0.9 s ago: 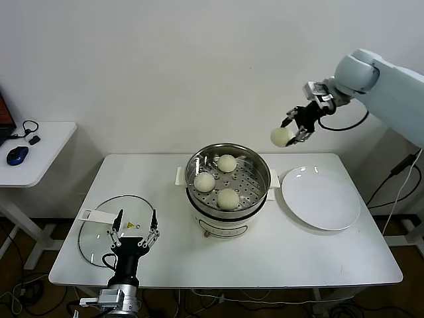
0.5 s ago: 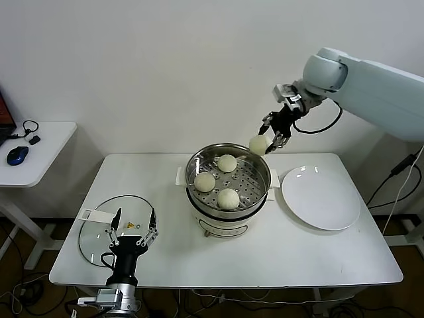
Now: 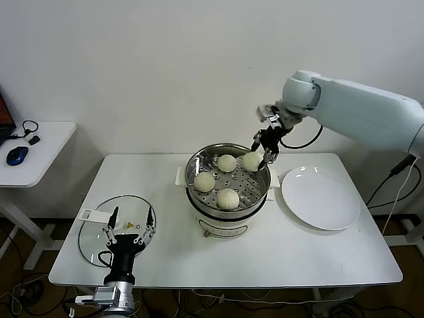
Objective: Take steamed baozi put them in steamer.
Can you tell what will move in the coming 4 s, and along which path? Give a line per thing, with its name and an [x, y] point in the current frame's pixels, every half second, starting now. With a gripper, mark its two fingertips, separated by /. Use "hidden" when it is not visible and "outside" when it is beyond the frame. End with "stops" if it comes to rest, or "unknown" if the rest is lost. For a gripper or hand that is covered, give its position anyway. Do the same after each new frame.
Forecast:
white baozi: [253, 161] [248, 174] [247, 177] stops
left gripper: [118, 207]/[150, 206] [117, 206]/[149, 206] [117, 206]/[149, 206] [117, 206]/[149, 206] [118, 206]/[150, 206] [120, 205]/[153, 205] [122, 208]/[155, 208] [124, 210]/[157, 210] [125, 211]/[158, 211]
right gripper: [250, 152]/[258, 170] [245, 165]/[252, 182] [243, 166]/[251, 185] [241, 167]/[250, 187] [242, 160]/[252, 181] [250, 148]/[258, 171] [267, 141]/[264, 164] [283, 134]/[270, 157] [309, 146]/[287, 162]

